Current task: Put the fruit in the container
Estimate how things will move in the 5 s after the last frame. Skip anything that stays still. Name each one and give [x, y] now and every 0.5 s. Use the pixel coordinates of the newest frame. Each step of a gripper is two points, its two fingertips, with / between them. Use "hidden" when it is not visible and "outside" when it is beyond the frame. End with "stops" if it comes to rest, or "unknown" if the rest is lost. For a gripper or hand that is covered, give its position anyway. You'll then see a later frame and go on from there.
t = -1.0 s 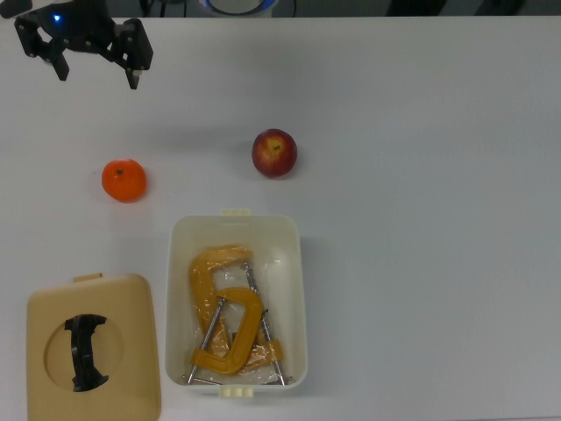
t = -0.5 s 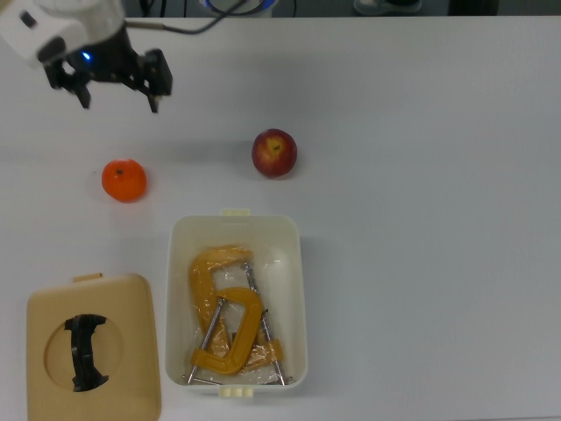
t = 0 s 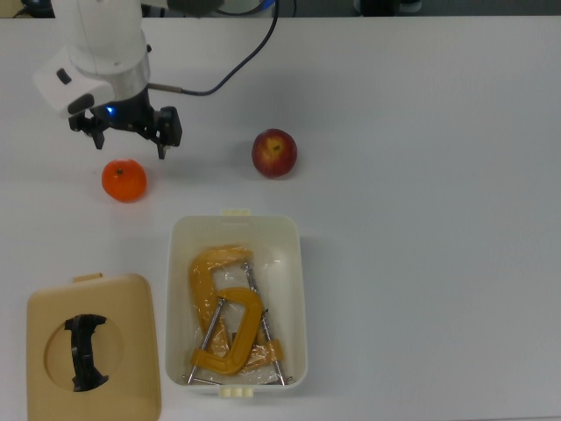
orange tangerine: [124, 181] [124, 181] [124, 181] [119, 181] [130, 187] [178, 209] [214, 241] [222, 267] stops
gripper: [105, 147]/[162, 156] [102, 167]/[156, 176] [101, 172]/[152, 179] [103, 176]/[145, 182] [99, 169]/[145, 180] [178, 205]/[224, 218] [189, 219]/[243, 237] [198, 178]/[255, 195] [258, 150]/[310, 158] [256, 155]/[304, 161] [249, 158]/[291, 162]

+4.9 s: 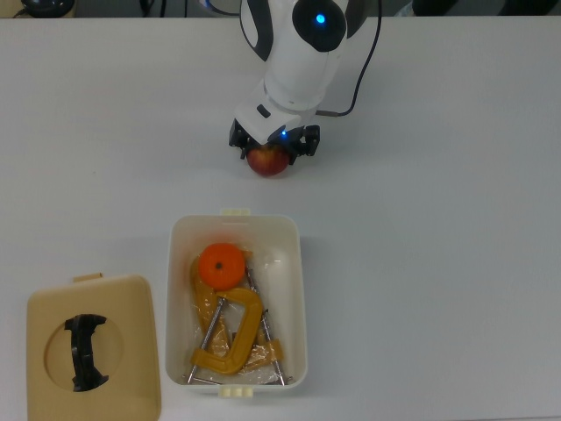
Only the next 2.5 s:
red apple: [268, 153] [262, 157] [231, 174] [226, 250] [223, 351] [220, 333]
gripper: [248, 157]/[293, 162] [241, 161]/[287, 168] [209, 177]/[261, 191] [204, 222]/[254, 243] [198, 215]/[252, 238] [189, 140]/[248, 149]

